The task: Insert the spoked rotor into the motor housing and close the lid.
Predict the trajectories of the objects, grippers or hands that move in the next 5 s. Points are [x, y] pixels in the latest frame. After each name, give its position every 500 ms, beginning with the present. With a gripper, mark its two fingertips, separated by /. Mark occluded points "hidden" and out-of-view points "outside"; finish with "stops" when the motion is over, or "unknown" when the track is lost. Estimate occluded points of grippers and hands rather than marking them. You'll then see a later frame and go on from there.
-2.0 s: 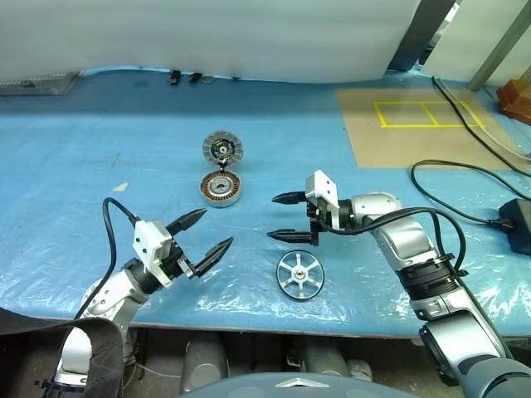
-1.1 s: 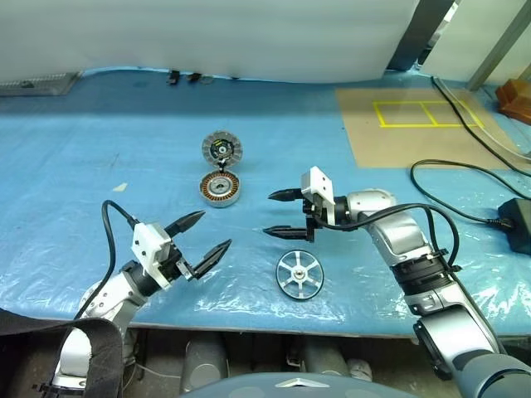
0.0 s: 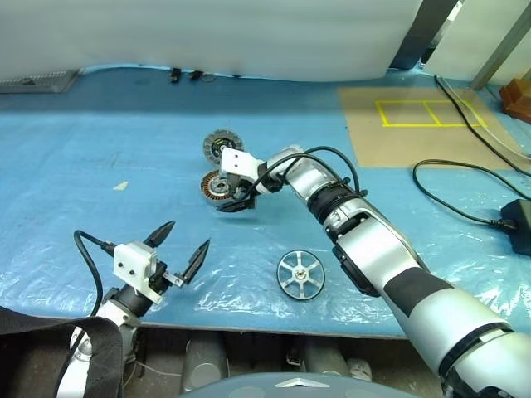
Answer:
motor housing with copper coils: [220, 188] [220, 188] [221, 197] [222, 205] [223, 215] [223, 220] stops
round gray motor lid: [222, 148] [222, 148] [221, 156] [221, 164] [220, 172] [210, 180] [207, 182] stops
left gripper: [174, 221]/[210, 239] [171, 221]/[206, 240] [166, 229]/[201, 250] [162, 237]/[196, 260] [155, 245]/[189, 269] [153, 240]/[187, 265] [132, 242]/[169, 260] [106, 269]/[145, 280] [122, 278]/[158, 289] [133, 276]/[167, 290] [138, 276]/[165, 287]
right gripper: [221, 178]/[217, 209] [217, 182]/[216, 211] [220, 191]/[220, 216] [222, 200]/[224, 222] [225, 211]/[229, 229] [220, 211]/[233, 242] [213, 195]/[226, 236] [230, 181]/[226, 218] [236, 176]/[230, 213] stops

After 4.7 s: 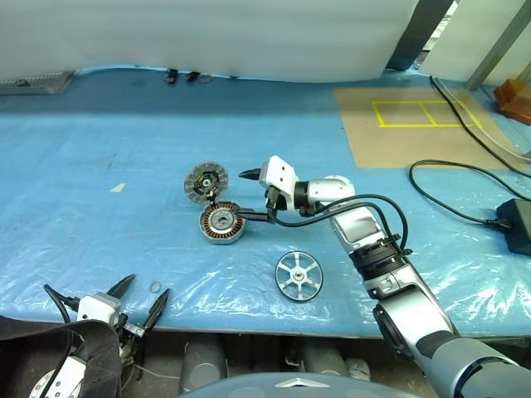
small metal ring: [155, 287] [153, 285] [150, 283] [179, 256] [204, 225] [221, 214] [224, 217] stops
left gripper: [135, 274]/[169, 289] [141, 277]/[163, 286] [146, 279]/[156, 283] [176, 252]/[183, 258] [203, 221]/[207, 228] [219, 210]/[222, 217] [222, 213]/[226, 219] [224, 213]/[228, 220] [223, 213]/[229, 221] [218, 205]/[228, 214] [219, 200]/[226, 207]
right gripper: [238, 175]/[232, 213] [239, 174]/[233, 212] [239, 173]/[233, 211] [252, 182]/[246, 218] [265, 194]/[258, 228] [270, 199]/[263, 233] stops

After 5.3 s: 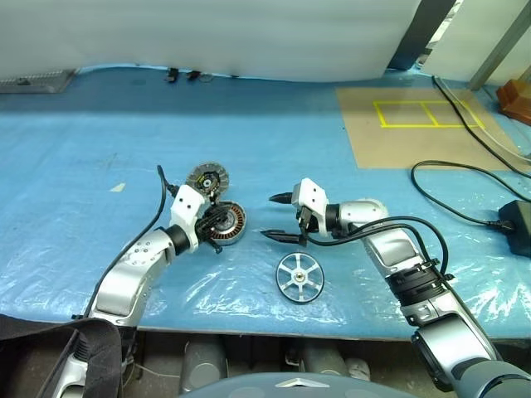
left gripper: [228, 207]/[230, 211] [228, 213]/[230, 216] [233, 219]/[235, 221] [220, 221]/[221, 224] [208, 228]/[209, 231] [210, 254]/[212, 256] [221, 257]/[222, 260] stops
right gripper: [269, 199]/[260, 232] [269, 198]/[260, 231] [268, 197]/[260, 231] [270, 199]/[263, 233] [273, 208]/[271, 245] [276, 226]/[281, 267] [303, 249]/[307, 274] [295, 252]/[298, 279] [301, 261]/[304, 288] [306, 270]/[311, 297] [303, 266]/[307, 293]

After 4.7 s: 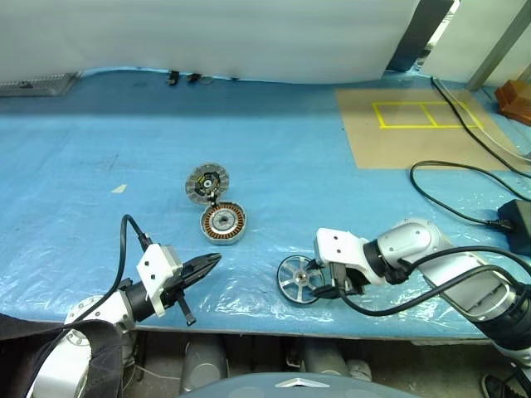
spoked rotor: [301, 279] [301, 279] [301, 279] [301, 279] [301, 279] [300, 277] [282, 255] [244, 216] [224, 205] [224, 209] [224, 214]
left gripper: [220, 254]/[222, 256] [219, 254]/[221, 257] [217, 255]/[219, 258] [212, 262]/[214, 264] [210, 267]/[212, 270] [210, 266]/[212, 269] [207, 256]/[209, 259] [199, 245]/[201, 248] [192, 247]/[194, 249] [191, 243]/[193, 245] [192, 239]/[193, 241]
right gripper: [305, 268]/[310, 294] [301, 265]/[304, 292] [297, 265]/[302, 292] [297, 262]/[306, 295] [297, 259]/[308, 294] [296, 264]/[305, 288] [280, 245]/[286, 261] [246, 204]/[248, 222] [227, 193]/[228, 210] [226, 194]/[226, 213] [224, 190]/[222, 216]

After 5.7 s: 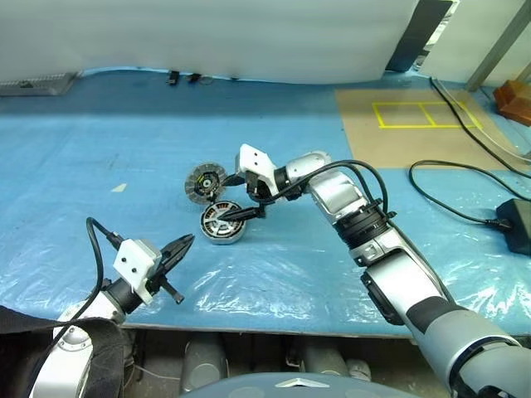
round gray motor lid: [207, 182] [207, 182] [207, 182] [209, 184] [217, 187] [224, 191] [230, 202] [229, 210] [228, 218] [224, 220] [222, 221]
left gripper: [192, 234]/[194, 236] [191, 228]/[193, 231] [186, 223]/[188, 226] [183, 213]/[185, 215] [205, 200]/[207, 202] [228, 186]/[229, 189] [236, 190]/[237, 192] [229, 202]/[231, 205] [222, 215]/[224, 217] [196, 236]/[197, 239] [192, 240]/[193, 243]
right gripper: [220, 185]/[216, 219] [217, 198]/[214, 219] [218, 209]/[216, 218] [224, 210]/[223, 213] [240, 216]/[239, 220] [256, 223]/[256, 226] [257, 222]/[256, 228] [247, 205]/[242, 221] [236, 187]/[227, 214] [223, 194]/[215, 225] [219, 203]/[214, 229]

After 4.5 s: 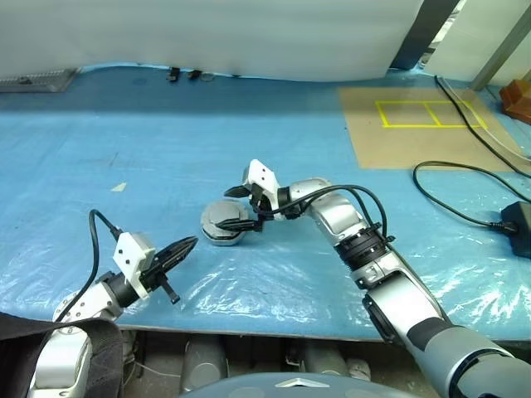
left gripper: [196, 236]/[197, 239] [192, 240]/[193, 243] [191, 244]/[192, 246] [193, 243]/[194, 245] [193, 237]/[195, 239] [211, 212]/[212, 215] [221, 215]/[223, 218] [229, 216]/[231, 220] [215, 211]/[217, 213] [214, 211]/[215, 213] [209, 208]/[211, 211]
right gripper: [223, 194]/[215, 225] [219, 203]/[214, 229] [217, 204]/[212, 230] [216, 203]/[210, 229] [215, 204]/[209, 230] [216, 205]/[210, 231] [218, 203]/[209, 235] [222, 202]/[212, 235] [247, 192]/[235, 214] [236, 218]/[231, 226] [232, 211]/[230, 213]

